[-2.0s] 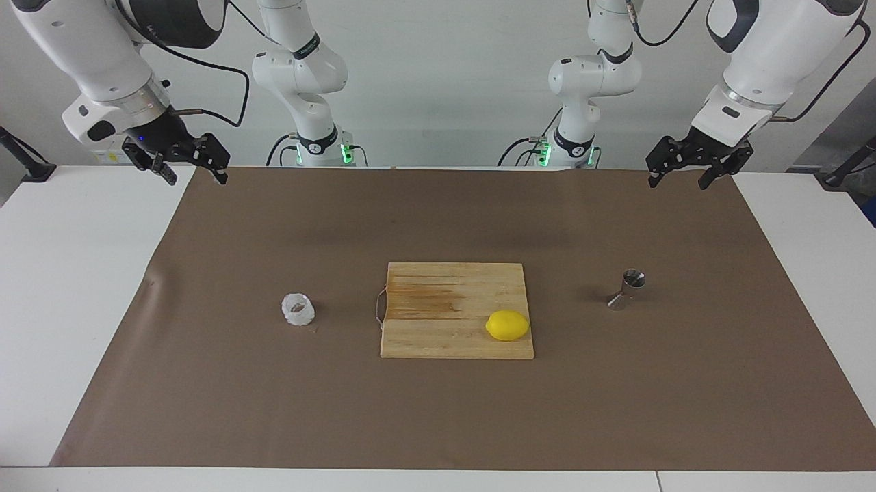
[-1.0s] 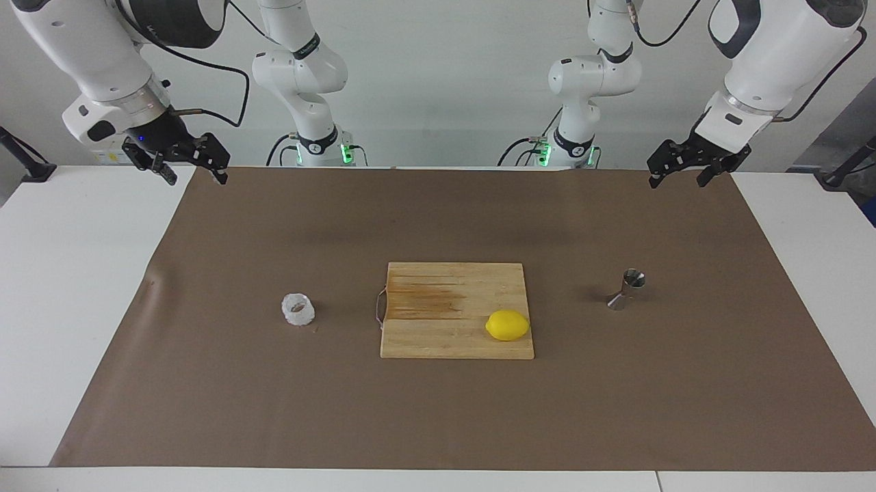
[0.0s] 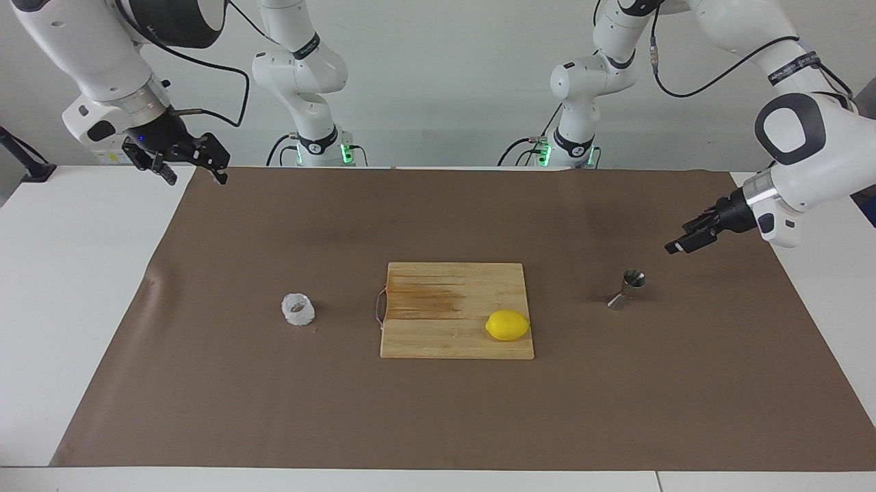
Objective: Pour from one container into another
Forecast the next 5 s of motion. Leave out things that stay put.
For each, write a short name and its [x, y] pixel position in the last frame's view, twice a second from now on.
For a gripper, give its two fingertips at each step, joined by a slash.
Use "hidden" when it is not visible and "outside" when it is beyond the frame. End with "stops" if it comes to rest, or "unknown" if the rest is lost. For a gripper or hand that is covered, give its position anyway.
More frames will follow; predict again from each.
robot's left gripper: [671, 249]/[687, 230] [680, 281]/[674, 251] [673, 299]/[653, 266] [670, 300]/[648, 267] [665, 302]/[640, 270] [654, 303]/[631, 271] [647, 298]/[626, 266] [640, 294]/[620, 263] stops

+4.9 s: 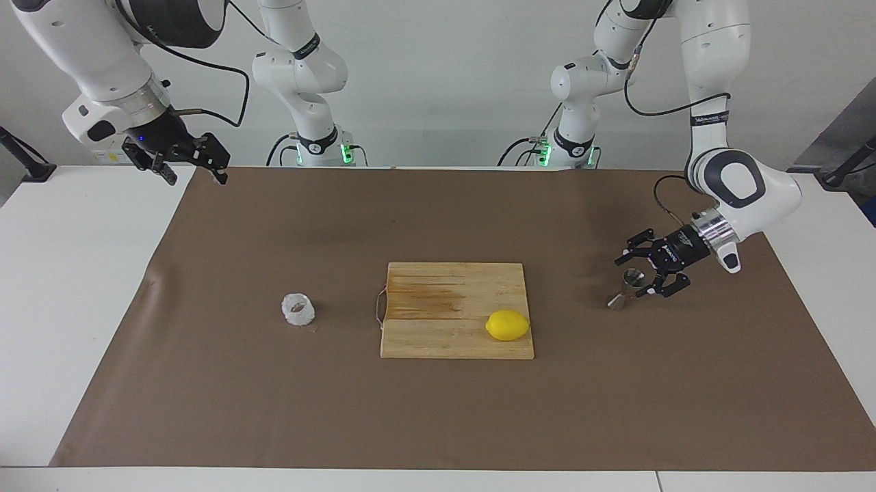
metal jigger: [626, 288] [625, 288] [624, 288] [624, 287] [624, 287] [624, 287] [627, 287] [628, 285] [623, 276] [576, 269] [523, 263]
robot's left gripper: [638, 296]/[619, 266] [637, 296]/[620, 270] [633, 293]/[620, 275] [631, 292]/[621, 277] [631, 292]/[621, 277] [632, 292]/[622, 277] [634, 292]/[623, 277] [636, 290]/[625, 276] [636, 282]/[624, 267] [587, 274]/[576, 258] [527, 267]/[519, 250]

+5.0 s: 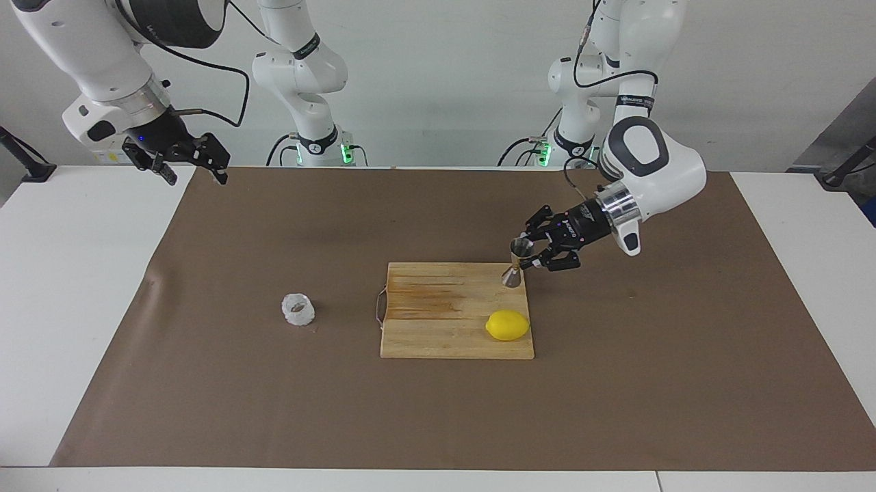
metal jigger: [517, 262] [465, 261] [439, 268] [424, 278] stops
robot's left gripper: [521, 267]/[513, 250] [469, 266]/[459, 249] [440, 277]/[431, 261] [424, 284]/[416, 269] [427, 289]/[418, 274] [428, 290]/[419, 275] [430, 291]/[421, 277] [440, 297]/[422, 267] [428, 285]/[412, 255] [427, 265]/[410, 235] [436, 261]/[420, 232]

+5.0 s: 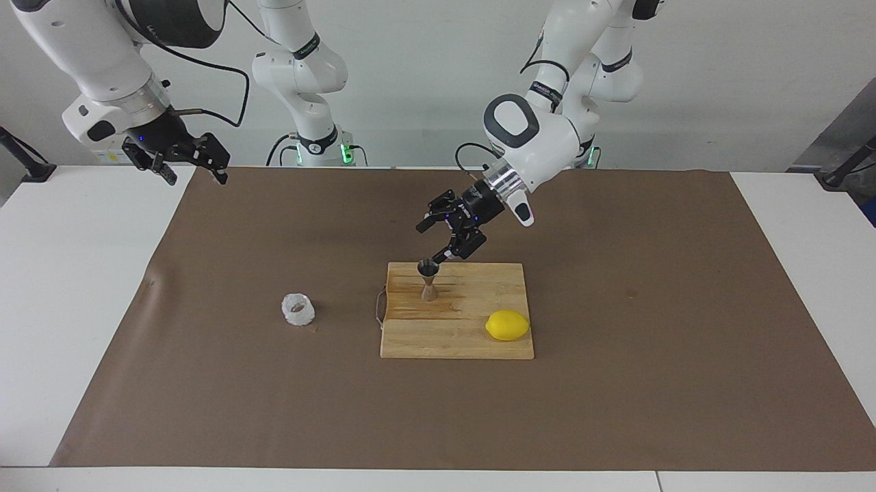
small translucent white cup: [298, 309] [298, 309] [298, 309] [298, 309] [298, 309] [298, 309] [298, 309] [298, 309] [300, 310] [318, 300] [350, 285]
robot's left gripper: [435, 261]/[419, 232] [459, 259]/[461, 234] [512, 261]/[525, 237] [554, 261]/[576, 240] [603, 241]/[640, 234] [643, 201]/[690, 200] [644, 181]/[693, 180] [652, 187]/[698, 187] stops
robot's right gripper: [175, 181]/[223, 181] [174, 171]/[222, 170] [174, 202]/[222, 189] [189, 260]/[227, 232] [235, 305]/[263, 271] [272, 320]/[290, 287] [288, 326]/[304, 293] [295, 329]/[310, 296] [304, 325]/[312, 307] [324, 323]/[331, 304] [350, 300]/[358, 280]

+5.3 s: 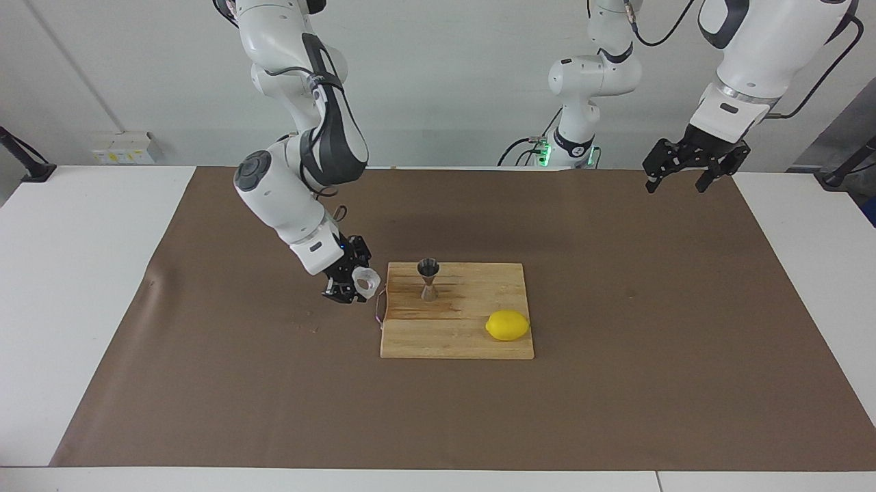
small translucent white cup: [365, 282] [389, 275] [404, 263] [398, 256] [406, 253] [408, 251] [408, 251] [410, 252] [411, 255] [408, 257] [388, 264]
robot's right gripper: [363, 301]/[371, 282] [381, 294]/[388, 276] [395, 280]/[400, 265] [395, 273]/[399, 259] [403, 269]/[406, 255] [405, 268]/[407, 255] [405, 268]/[407, 255] [406, 269]/[409, 256] [408, 272]/[412, 259] [406, 273]/[412, 259] [380, 283]/[389, 267]

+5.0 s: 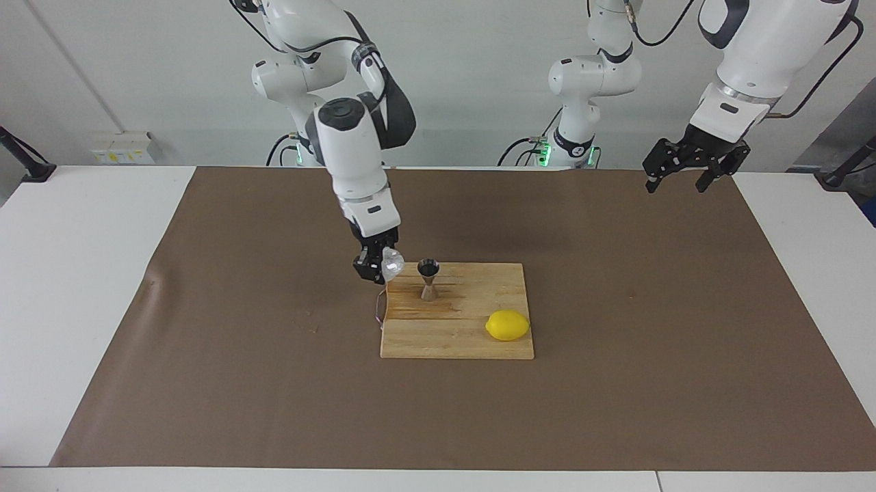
small translucent white cup: [390, 264] [335, 275] [301, 287] [305, 305] [301, 312] stops
robot's right gripper: [382, 283]/[391, 266] [331, 294]/[341, 275] [301, 306]/[311, 288] [307, 323]/[316, 305] [305, 330]/[316, 309] [302, 317]/[318, 284] [275, 281]/[300, 248] [257, 243]/[293, 219] [243, 205]/[287, 189] [218, 180]/[264, 171] [218, 169]/[265, 166]

